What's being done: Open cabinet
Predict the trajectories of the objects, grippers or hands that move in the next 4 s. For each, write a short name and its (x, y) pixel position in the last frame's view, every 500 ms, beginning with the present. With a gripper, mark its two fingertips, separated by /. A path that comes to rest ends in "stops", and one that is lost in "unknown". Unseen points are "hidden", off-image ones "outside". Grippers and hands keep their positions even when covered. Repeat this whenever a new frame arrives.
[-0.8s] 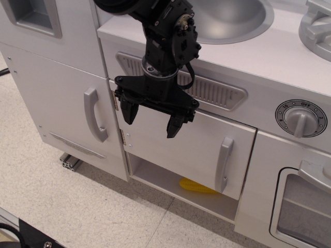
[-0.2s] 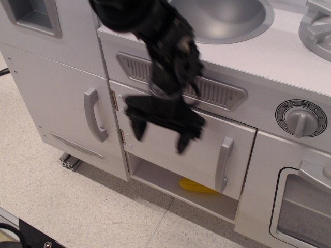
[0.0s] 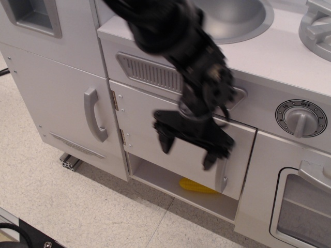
white cabinet door with gray handle: (182, 141) (182, 141) (182, 141) (181, 143) (173, 152) (167, 159) (167, 159) (166, 159) (148, 168)
black robot gripper: (165, 153)/(206, 170) (201, 168)/(238, 184) (210, 165)/(234, 175) (210, 167)/(227, 174) (190, 183)/(204, 189) (164, 171)/(185, 182) (171, 145)/(204, 162) (202, 148)/(239, 165) (169, 164)/(201, 187)

